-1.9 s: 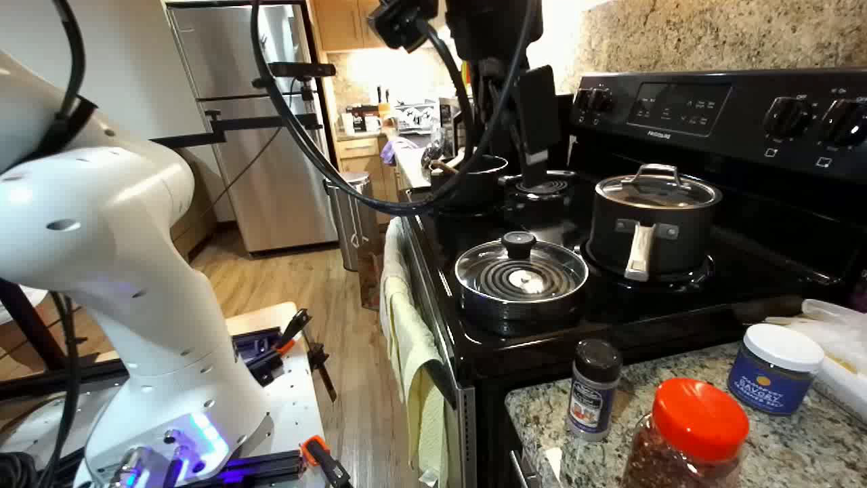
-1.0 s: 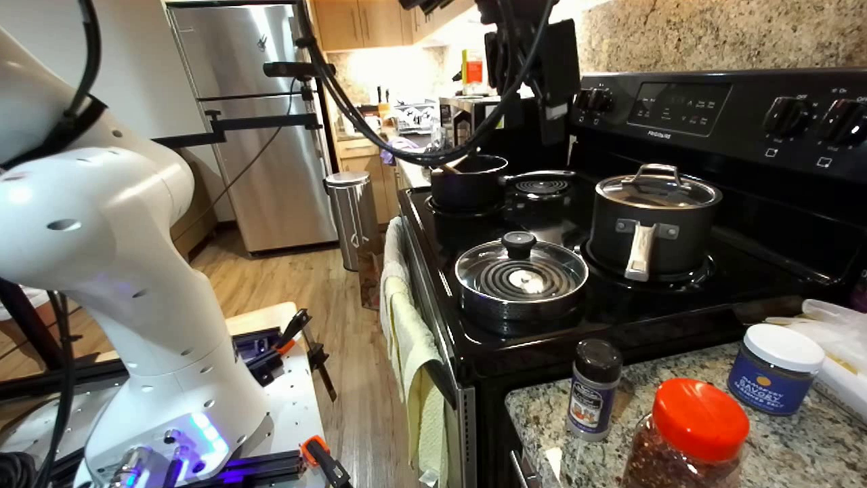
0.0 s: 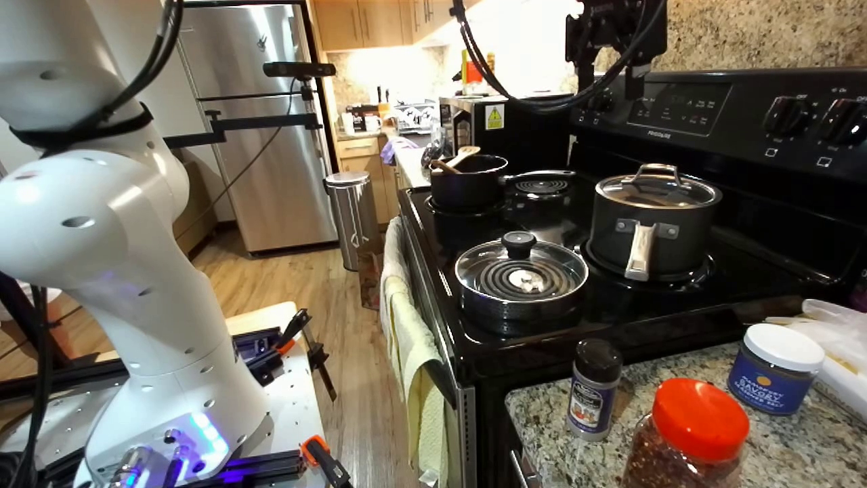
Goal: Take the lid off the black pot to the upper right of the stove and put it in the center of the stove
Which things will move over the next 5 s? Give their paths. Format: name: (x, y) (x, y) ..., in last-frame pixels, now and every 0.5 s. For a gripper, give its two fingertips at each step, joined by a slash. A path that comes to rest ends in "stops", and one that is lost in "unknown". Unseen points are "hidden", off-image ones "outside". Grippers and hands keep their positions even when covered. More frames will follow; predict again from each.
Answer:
gripper: (632, 99)/(589, 96) (615, 106)/(591, 97) (582, 120)/(586, 107) (583, 121)/(589, 108) (608, 107)/(615, 99) (646, 144)/(649, 135) (666, 159)/(669, 149) (655, 159)/(664, 146) (654, 162)/(667, 148) (654, 163)/(667, 150) (662, 167)/(676, 154)

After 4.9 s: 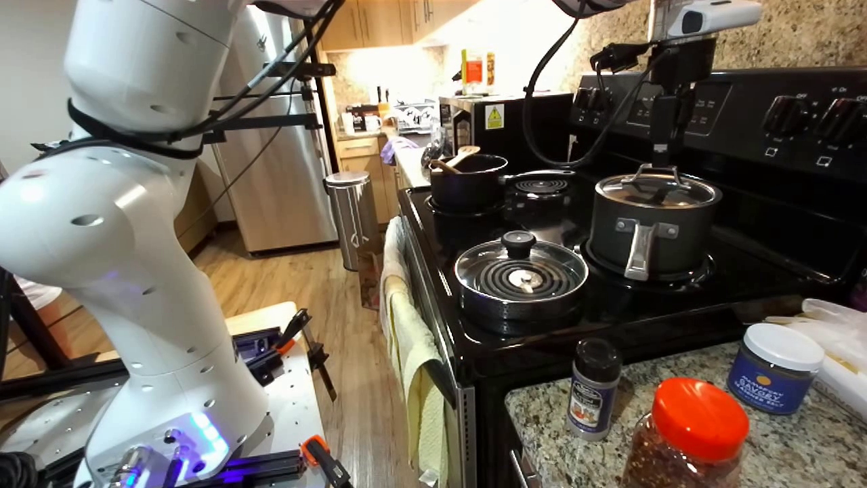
glass pot lid with metal handle: (657, 188) (658, 188) (658, 188) (659, 187) (660, 184) (662, 176) (642, 166) (616, 162) (572, 176) (572, 182) (570, 205)
gripper: (660, 167)/(674, 154) (657, 177)/(672, 163) (658, 189)/(671, 177) (665, 187)/(670, 182) (666, 186)/(670, 183) (669, 172)/(673, 169) (665, 152)/(668, 149) (629, 154)/(631, 152) (582, 171)/(583, 169) (581, 177)/(582, 175) (560, 198)/(559, 196)

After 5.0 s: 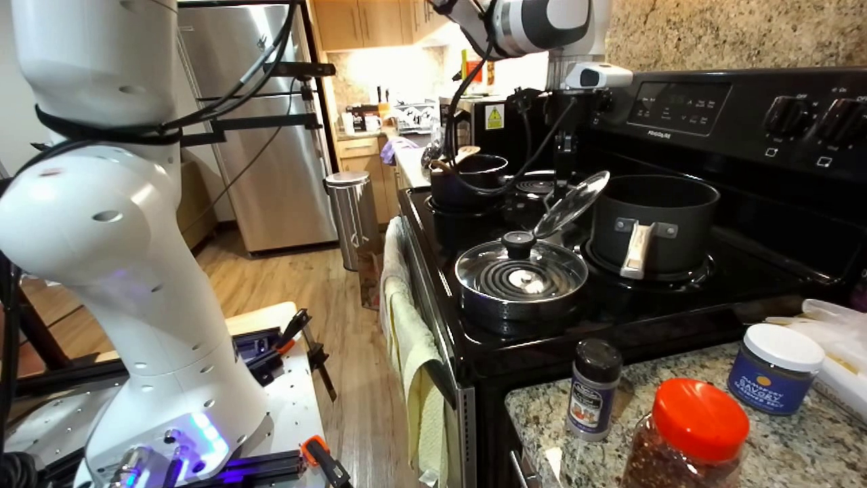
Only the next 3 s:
glass pot lid with metal handle: (570, 205) (545, 217) (521, 227) (507, 232) stops
gripper: (560, 198)/(559, 196) (542, 211)/(541, 208) (519, 224)/(518, 221) (513, 230)/(511, 227) (518, 231)/(511, 223) (528, 215)/(516, 202) (532, 208)/(522, 194)

